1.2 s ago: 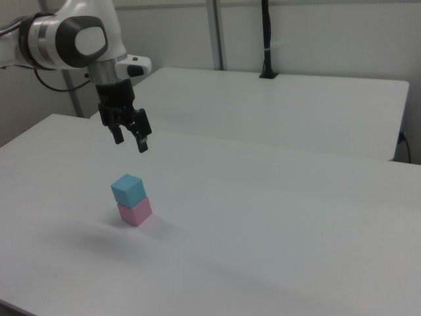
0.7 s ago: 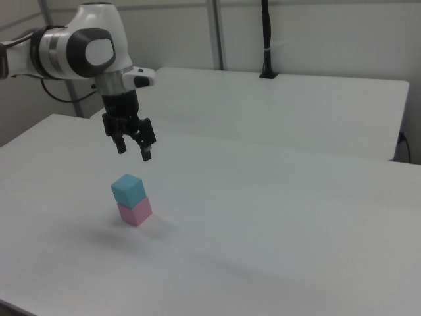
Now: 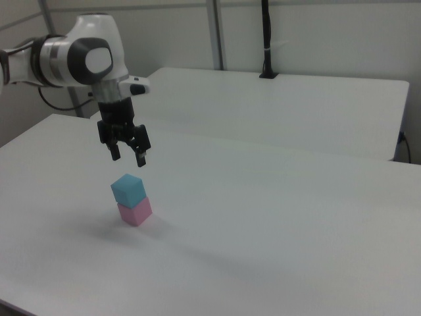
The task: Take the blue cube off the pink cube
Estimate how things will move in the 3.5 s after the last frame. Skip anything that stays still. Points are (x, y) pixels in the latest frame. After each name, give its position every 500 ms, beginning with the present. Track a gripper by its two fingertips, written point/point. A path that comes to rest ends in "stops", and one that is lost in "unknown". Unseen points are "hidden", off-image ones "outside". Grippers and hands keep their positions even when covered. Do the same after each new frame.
blue cube: (129, 191) (129, 191) (130, 188) (132, 184) (135, 180) (147, 181) (160, 182) (171, 182)
gripper: (143, 167)/(120, 161) (146, 180)/(124, 174) (141, 186)/(120, 179) (136, 197)/(121, 192) (142, 187)/(129, 182) (168, 189)/(155, 184) (178, 187)/(162, 180) (176, 166)/(156, 157)

